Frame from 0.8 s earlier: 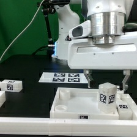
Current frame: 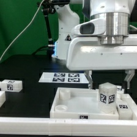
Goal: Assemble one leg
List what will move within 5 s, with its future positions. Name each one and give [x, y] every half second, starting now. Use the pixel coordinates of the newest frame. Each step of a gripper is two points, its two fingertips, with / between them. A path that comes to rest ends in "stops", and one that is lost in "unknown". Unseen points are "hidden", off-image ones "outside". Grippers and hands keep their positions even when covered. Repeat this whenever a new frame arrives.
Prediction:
gripper: [96, 89]/[123, 88] [97, 86]/[123, 84] [100, 87]/[125, 85] [100, 89]/[121, 84] [101, 91]/[117, 88] [104, 90]/[114, 89] [103, 90]/[115, 90] [106, 89]/[116, 92] [101, 88]/[120, 93] [95, 90]/[122, 92] [95, 92]/[122, 91]

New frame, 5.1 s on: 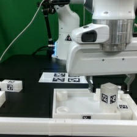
gripper: [96, 92]/[122, 90] [97, 94]/[119, 89] [102, 93]/[112, 90] [102, 92]/[113, 91] [103, 91]/[115, 93] [107, 91]/[115, 93] [102, 90]/[123, 95] [99, 92]/[127, 94] [98, 93]/[125, 91] [99, 93]/[120, 91] [104, 93]/[116, 92]

